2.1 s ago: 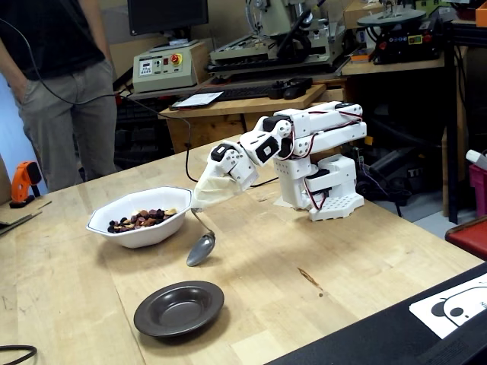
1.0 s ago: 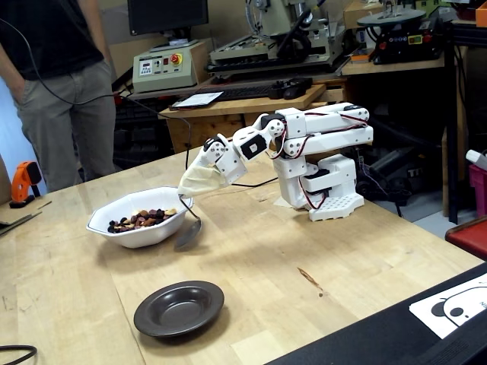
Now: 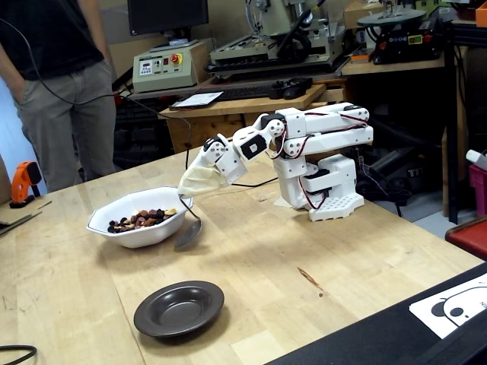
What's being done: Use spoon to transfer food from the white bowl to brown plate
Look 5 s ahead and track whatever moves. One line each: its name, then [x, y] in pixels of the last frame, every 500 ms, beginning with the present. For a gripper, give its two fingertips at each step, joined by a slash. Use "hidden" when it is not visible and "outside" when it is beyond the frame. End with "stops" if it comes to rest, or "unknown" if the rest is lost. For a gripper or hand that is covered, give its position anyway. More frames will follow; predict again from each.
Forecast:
metal spoon: [190, 226] [190, 226] [190, 226] [190, 226] [190, 226] [190, 226] [190, 226] [181, 210] [166, 178] [164, 173] [164, 173]
white robot gripper: [179, 192]/[182, 197] [179, 192]/[182, 197] [179, 192]/[182, 197] [179, 192]/[182, 197] [179, 192]/[182, 197] [179, 192]/[182, 197] [179, 192]/[182, 197] [173, 175]/[176, 180] [163, 141]/[166, 146] [162, 135]/[164, 141] [162, 135]/[164, 141]

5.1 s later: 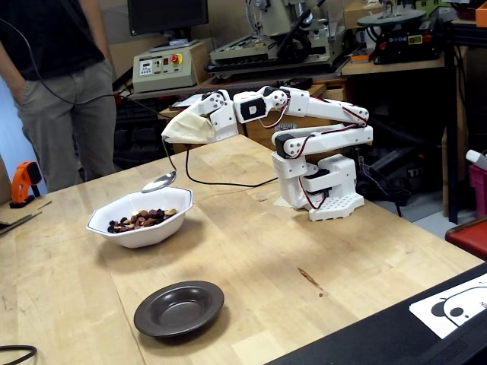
metal spoon: [164, 173] [160, 166] [153, 159] [146, 152] [151, 164] [162, 179] [161, 182] [158, 190] [152, 200] [149, 206] [145, 212]
white robot gripper: [162, 135]/[164, 141] [155, 129]/[157, 135] [147, 124]/[150, 129] [139, 118]/[142, 124] [142, 132]/[144, 138] [150, 150]/[152, 155] [150, 158]/[153, 163] [148, 169]/[151, 173] [145, 179]/[148, 184] [142, 184]/[145, 189] [140, 190]/[143, 195]

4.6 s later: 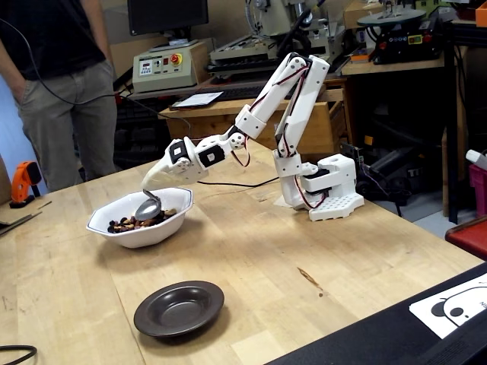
metal spoon: [148, 207] [145, 213] [149, 205] [150, 206] [150, 208] [151, 211] [151, 216] [147, 221] [145, 223] [139, 222] [133, 220]
portion of trail mix: [140, 223] [140, 223] [140, 223] [140, 223] [140, 223] [139, 223] [136, 224] [132, 226] [130, 228] [125, 228] [121, 229]
white robot gripper: [142, 185]/[145, 189] [139, 192]/[142, 196] [142, 183]/[145, 188] [145, 187]/[148, 192] [148, 191]/[151, 196] [149, 195]/[152, 200] [147, 198]/[150, 203] [140, 197]/[142, 202] [136, 196]/[139, 202] [130, 194]/[132, 199] [124, 191]/[126, 197]

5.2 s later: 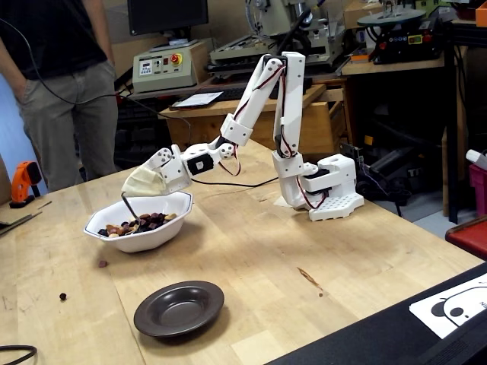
metal spoon: [130, 220] [137, 214] [131, 199] [121, 189] [109, 174] [108, 179] [117, 194] [141, 207] [160, 222] [178, 238] [196, 255]
portion of trail mix: [119, 229] [129, 224] [124, 211] [111, 198] [98, 183] [96, 188] [103, 205] [126, 221] [146, 238] [166, 255] [185, 272]
white robot gripper: [122, 190]/[124, 196] [127, 179]/[130, 185] [123, 164]/[126, 170] [118, 153]/[120, 159] [114, 137]/[115, 144] [113, 141]/[115, 147] [120, 151]/[122, 158] [142, 159]/[145, 166] [158, 175]/[161, 181] [172, 192]/[176, 199] [186, 210]/[190, 216]

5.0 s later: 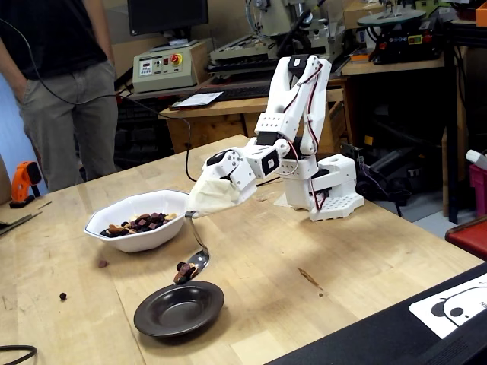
metal spoon: [196, 255] [193, 255] [180, 253] [168, 246] [158, 240] [154, 236] [151, 238] [139, 213] [134, 175] [145, 170] [156, 184]
portion of trail mix: [185, 272] [182, 272] [170, 265] [173, 297] [177, 313] stops
white robot gripper: [186, 210]/[190, 216] [187, 212]/[192, 218] [185, 213]/[189, 218] [181, 212]/[185, 217] [177, 211]/[181, 215] [175, 210]/[179, 214] [169, 207]/[173, 211] [144, 177]/[148, 183] [134, 137]/[137, 143] [144, 131]/[146, 137] [155, 147]/[157, 153]

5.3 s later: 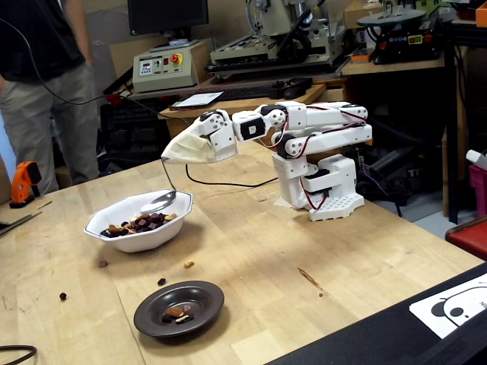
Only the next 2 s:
metal spoon: [163, 192] [155, 191] [152, 194] [148, 192] [148, 192]
white robot gripper: [161, 156]/[164, 162] [155, 152]/[158, 158] [149, 155]/[152, 161] [146, 152]/[149, 158] [146, 152]/[149, 158]

